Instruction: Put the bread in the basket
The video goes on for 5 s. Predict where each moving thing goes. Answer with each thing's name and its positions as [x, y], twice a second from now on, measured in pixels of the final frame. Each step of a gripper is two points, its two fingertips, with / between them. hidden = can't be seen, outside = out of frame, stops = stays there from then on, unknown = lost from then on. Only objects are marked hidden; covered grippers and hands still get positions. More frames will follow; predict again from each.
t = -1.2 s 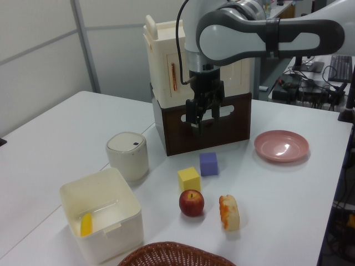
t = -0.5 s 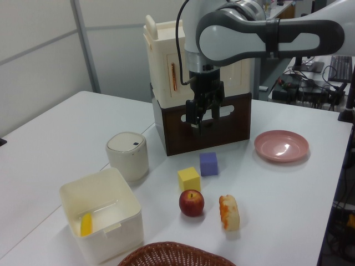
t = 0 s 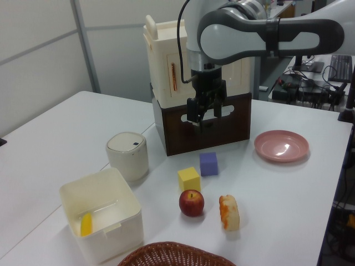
bread piece with orange crust: [229, 212] [229, 212] [229, 212] [229, 212] [229, 212] [232, 213] [231, 201] [213, 192] hidden hidden hidden
gripper: [218, 117]/[200, 131] [224, 121]/[200, 132] [233, 153]/[207, 164] [237, 182]/[213, 194] [240, 200]/[217, 213] [239, 209]/[223, 219] [236, 201]/[225, 209] [212, 187]/[202, 197] [194, 228]/[185, 243] [185, 263]/outside [169, 232]/[154, 263]

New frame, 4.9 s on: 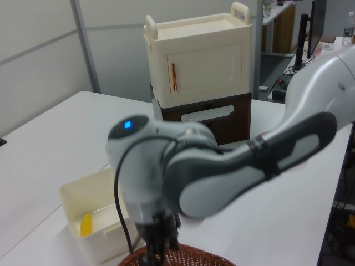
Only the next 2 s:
gripper: [176, 252]/outside [179, 174]/[164, 197] [213, 127]/[197, 146] [222, 118]/[207, 134] [221, 120]/[205, 135]

